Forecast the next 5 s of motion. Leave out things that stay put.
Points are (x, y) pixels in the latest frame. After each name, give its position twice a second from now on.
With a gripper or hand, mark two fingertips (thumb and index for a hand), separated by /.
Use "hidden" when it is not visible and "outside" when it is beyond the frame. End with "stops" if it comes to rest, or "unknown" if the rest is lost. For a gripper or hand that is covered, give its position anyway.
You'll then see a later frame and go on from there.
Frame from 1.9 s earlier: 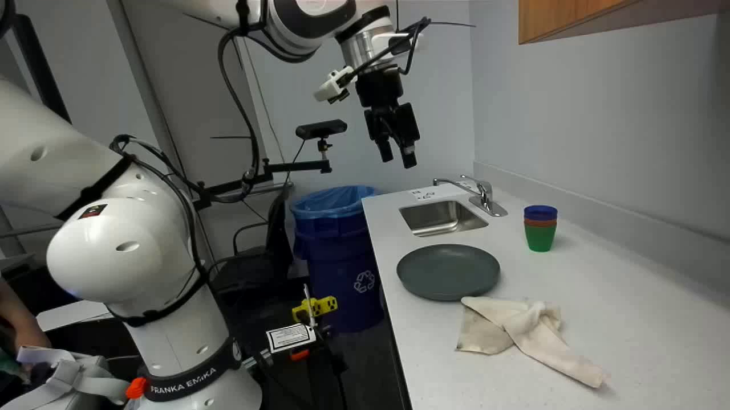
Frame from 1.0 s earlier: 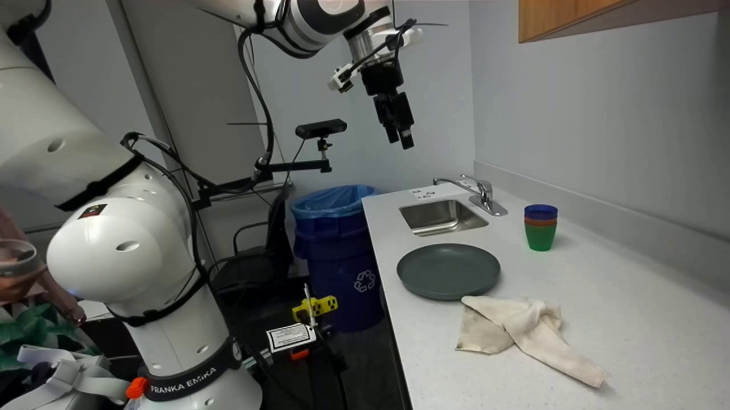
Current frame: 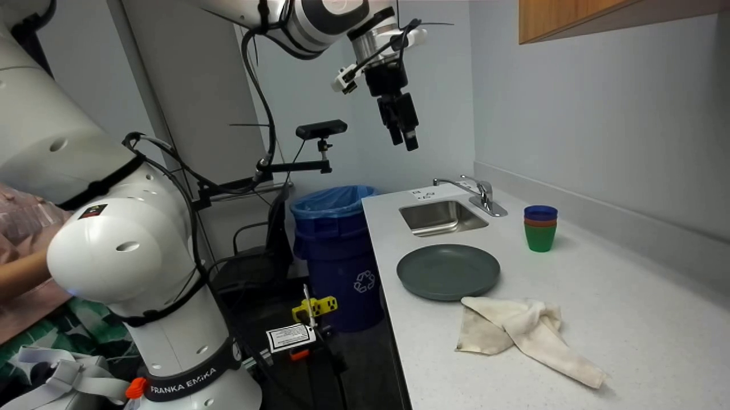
gripper: (414, 148)/(400, 144) (459, 163)/(443, 156) (483, 216)/(468, 202) (480, 247)/(469, 227) (489, 259)/(479, 239) (520, 313)/(510, 287) (529, 323)/(514, 297) (533, 331)/(516, 304) (533, 332)/(517, 304) (544, 338)/(526, 309) (536, 356)/(521, 327)

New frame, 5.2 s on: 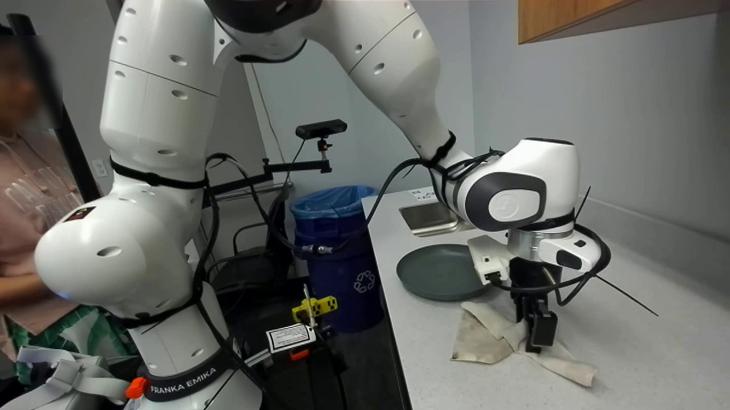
cream cloth towel: (518, 341) (504, 338) (501, 319) (498, 281) (487, 245) (473, 213) (471, 202) (492, 144) (508, 76) (531, 25) (546, 0)
human hand: outside outside (46, 167)/(72, 177) (17, 136)/(47, 144) outside outside outside outside outside outside outside
gripper: (533, 354)/(523, 331) (521, 344)/(519, 340) (512, 320)/(512, 320) (509, 277)/(509, 277) (496, 236)/(496, 236) (483, 204)/(483, 204) (478, 200)/(478, 200) (499, 135)/(499, 135) (512, 64)/(512, 64) outside outside

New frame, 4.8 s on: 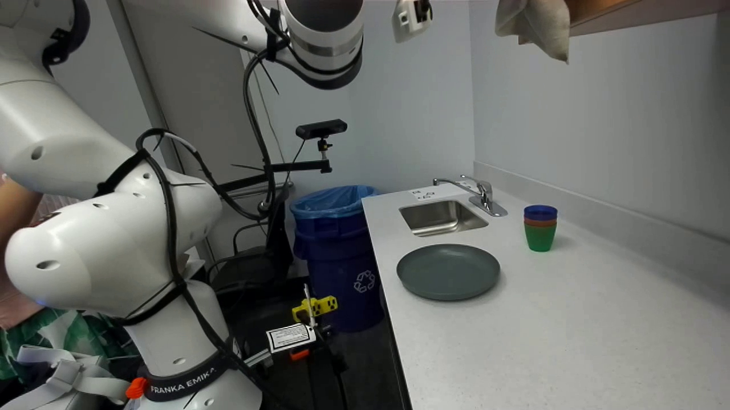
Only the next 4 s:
cream cloth towel: (543, 0) (551, 5) (566, 82) (571, 143) (546, 131) (534, 82) (530, 54) (526, 25) (522, 0)
human hand: outside outside outside (66, 165)/(96, 174) (27, 136)/(55, 146) outside outside outside outside
gripper: outside outside (566, 78)/(566, 78) (577, 148)/(577, 148) (549, 132)/(549, 132) (537, 74)/(537, 74) (531, 24)/(531, 24) outside outside

